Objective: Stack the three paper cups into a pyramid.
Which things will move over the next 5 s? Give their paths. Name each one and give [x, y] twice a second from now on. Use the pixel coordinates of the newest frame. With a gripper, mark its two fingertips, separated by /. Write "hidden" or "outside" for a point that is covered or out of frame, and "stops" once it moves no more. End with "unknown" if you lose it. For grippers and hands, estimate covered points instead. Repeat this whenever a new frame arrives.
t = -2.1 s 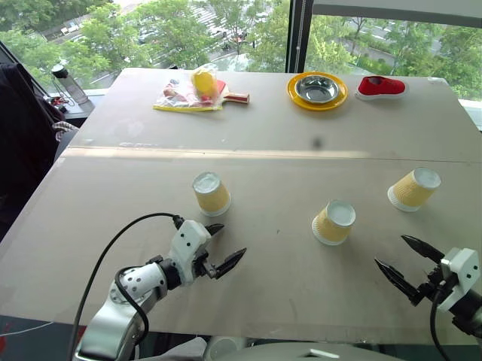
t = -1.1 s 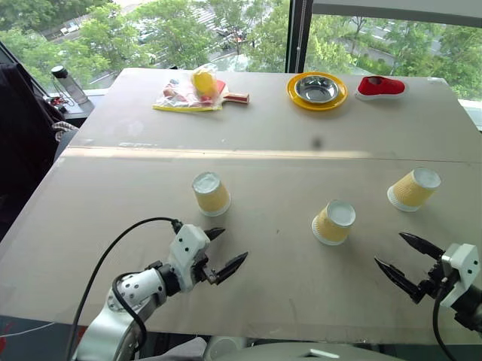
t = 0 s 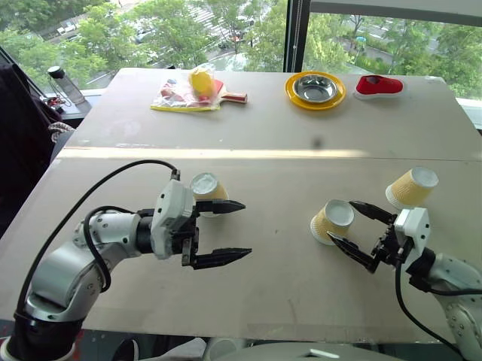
yellow paper cup: [333, 223] [333, 223] [303, 196] [283, 176] [280, 171] [280, 171] [280, 171] [281, 171] [283, 171] [279, 170] [279, 170]
yellow paper cup: [412, 189] [412, 189] [407, 187] [407, 187] [407, 187] [407, 187] [407, 187] [392, 186] [325, 181] [310, 173] [308, 170]
left gripper: [246, 207]/[252, 250] [238, 196]/[245, 241] [223, 193]/[241, 227] [222, 190]/[246, 216] [253, 186]/[274, 216] [293, 181]/[310, 218] [296, 167]/[315, 202] [281, 170]/[301, 203] [238, 183]/[265, 207] [234, 176]/[264, 199] [235, 172]/[264, 195]
right gripper: [327, 232]/[349, 202] [318, 221]/[338, 197] [292, 193]/[312, 176] [277, 175]/[299, 157] [330, 168]/[361, 152] [399, 161]/[441, 154] [404, 165]/[442, 165] [383, 170]/[410, 167] [313, 171]/[335, 159] [298, 163]/[318, 152] [295, 164]/[315, 151]

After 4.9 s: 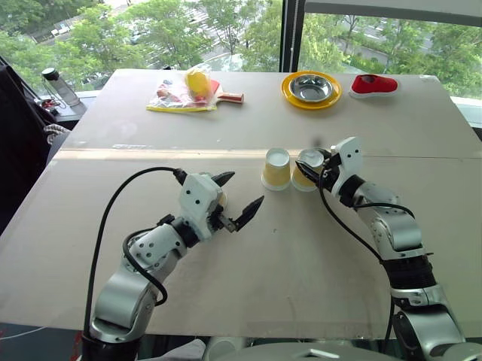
yellow paper cup: [211, 194] [211, 194] [211, 194] [211, 194] [211, 194] [213, 187] [252, 129] [307, 139] [308, 135] [300, 141] [298, 141]
left gripper: [235, 172]/[264, 196] [234, 173]/[264, 195] [227, 199]/[258, 220] [182, 193]/[218, 200] [194, 178]/[229, 184] [196, 177]/[223, 175] [234, 111]/[265, 120] [305, 116]/[323, 136] [306, 112]/[324, 133] [300, 116]/[316, 139] [294, 109]/[309, 138]
right gripper: [295, 161]/[314, 149] [294, 177]/[321, 159] [319, 216]/[339, 195] [319, 219]/[332, 183] [319, 215]/[334, 180] [319, 215]/[334, 179] [338, 209]/[359, 178] [368, 220]/[395, 193] [374, 222]/[402, 196] [374, 217]/[403, 189] [373, 217]/[402, 189]

